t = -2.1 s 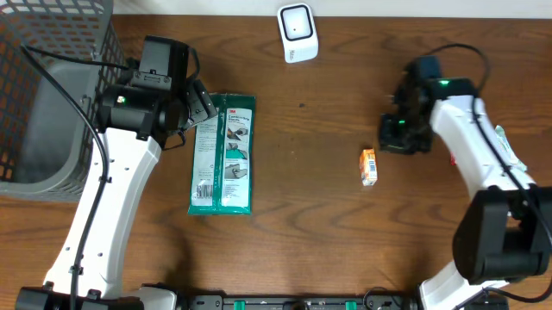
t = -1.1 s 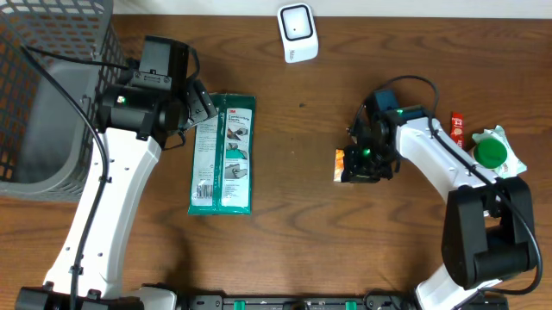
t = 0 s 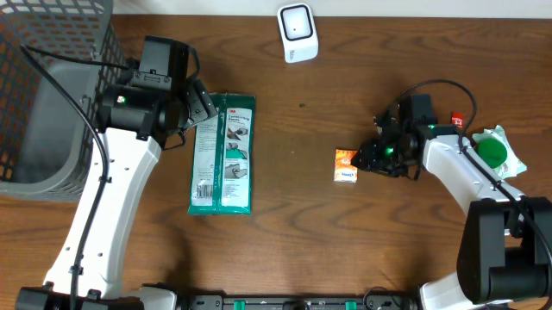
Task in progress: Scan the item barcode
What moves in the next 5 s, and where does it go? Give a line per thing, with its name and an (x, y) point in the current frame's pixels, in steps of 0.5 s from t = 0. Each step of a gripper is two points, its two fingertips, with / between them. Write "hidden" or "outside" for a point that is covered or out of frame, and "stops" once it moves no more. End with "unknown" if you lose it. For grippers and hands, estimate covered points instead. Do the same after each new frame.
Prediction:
small orange tissue pack: (346, 165) (346, 165) (346, 165) (346, 165) (346, 165) (368, 146) (400, 92) (365, 61) (330, 29) (302, 4) hidden
robot's right gripper: (353, 162)/(367, 166) (350, 161)/(364, 165) (349, 161)/(359, 164) (349, 165)/(356, 167) (351, 166)/(351, 166) (375, 143)/(375, 143) (407, 87)/(408, 87) (353, 19)/(353, 19) (321, 1)/(321, 1) (306, 11)/(306, 11) (305, 21)/(305, 21)

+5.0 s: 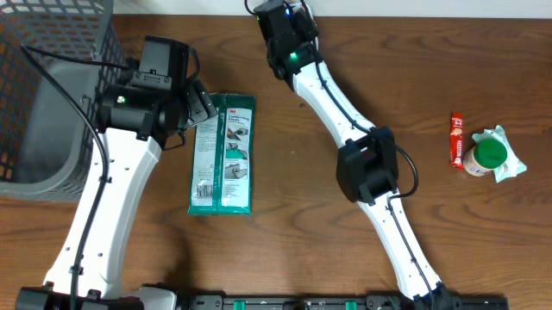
small orange tissue pack: hidden hidden hidden hidden hidden hidden (469, 139) (446, 147) (422, 139) (422, 139) (442, 144)
robot's right gripper: (305, 21)/(305, 21) (305, 17)/(305, 17) (302, 21)/(302, 21) (306, 19)/(306, 19) (361, 6)/(361, 6) (469, 64)/(469, 64) (489, 125)/(489, 126) (464, 136)/(485, 142) (441, 119)/(466, 128) (395, 126)/(396, 126) (433, 145)/(435, 146)

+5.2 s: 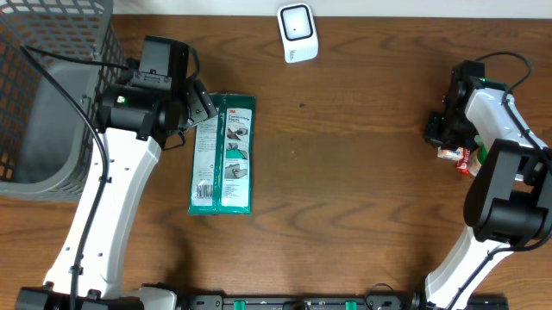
robot's left gripper: (162, 121)/(201, 104) (163, 109)/(204, 90) (166, 116)/(194, 107) (169, 138)/(198, 132) (185, 150)/(210, 145) (186, 151)/(211, 145) (186, 151)/(211, 145) (188, 149)/(210, 144) stops
robot's right gripper: (435, 145)/(439, 146) (381, 122)/(397, 129) (315, 129)/(336, 133) (266, 127)/(287, 129) (250, 137)/(268, 139) (237, 147)/(252, 147) (233, 154)/(247, 154) (245, 152)/(263, 155) (234, 153)/(245, 155) (229, 150)/(238, 152) (227, 154)/(235, 155)

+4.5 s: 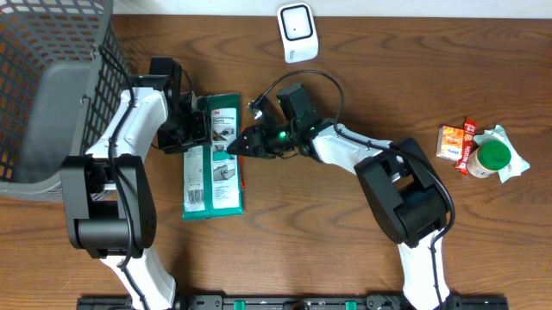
green 3M gloves package: (212, 157) (211, 157) (211, 157) (210, 157) (222, 157) (274, 161) (308, 177) (311, 188) (311, 190) (309, 191) (304, 194)
robot's left gripper: (188, 149)/(210, 144) (191, 151)/(209, 148) (191, 152)/(209, 148) (191, 152)/(209, 148) (179, 141)/(210, 134) (168, 130)/(203, 119) (227, 143)/(249, 141) (256, 168)/(271, 169) (270, 180)/(281, 182) (275, 184)/(286, 186) (276, 184)/(286, 185)
robot's right gripper: (229, 150)/(238, 152) (227, 154)/(235, 155) (224, 155)/(229, 155) (221, 153)/(227, 154) (223, 153)/(223, 153) (290, 152)/(290, 152) (325, 177)/(325, 177) (328, 188)/(329, 188) (323, 188)/(332, 190) (319, 193)/(330, 195) (312, 198)/(319, 202)

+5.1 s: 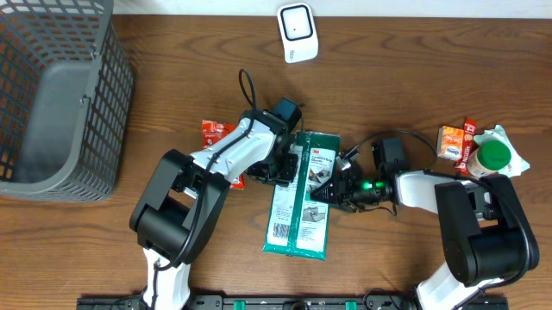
green 3M gloves package: (303, 195) (303, 195) (304, 193) (304, 192) (309, 191) (329, 177) (338, 139) (313, 98) (288, 57) (279, 36) (274, 21)
robot's left gripper: (276, 184)/(286, 185) (277, 184)/(286, 185) (279, 184)/(288, 185) (277, 184)/(293, 187) (235, 132)/(264, 132) (178, 129)/(215, 121) (155, 132)/(196, 119) stops
robot's right gripper: (311, 197)/(318, 202) (310, 196)/(316, 201) (297, 199)/(304, 203) (301, 199)/(301, 199) (303, 198)/(303, 198) (322, 188)/(322, 188) (349, 156)/(349, 156) (351, 93)/(351, 93) (301, 59)/(301, 59) (275, 10)/(275, 10) (282, 18)/(282, 18)

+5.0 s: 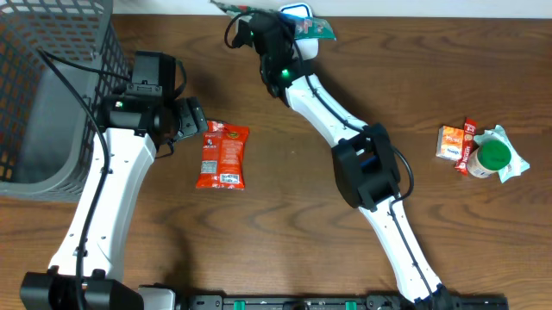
green 3M gloves package: (274, 21) (269, 14) (263, 19) (272, 20) hidden (398, 90) (431, 129) (424, 151) (430, 153) (435, 156) (436, 157)
robot's right gripper: (282, 18)/(282, 18) (272, 11)/(272, 11) (264, 22)/(264, 22) (265, 20)/(265, 20) outside (389, 77)/(389, 77) (430, 120)/(430, 120) (422, 148)/(458, 145) (429, 148)/(469, 146) (455, 151)/(498, 154) (410, 131)/(447, 142)

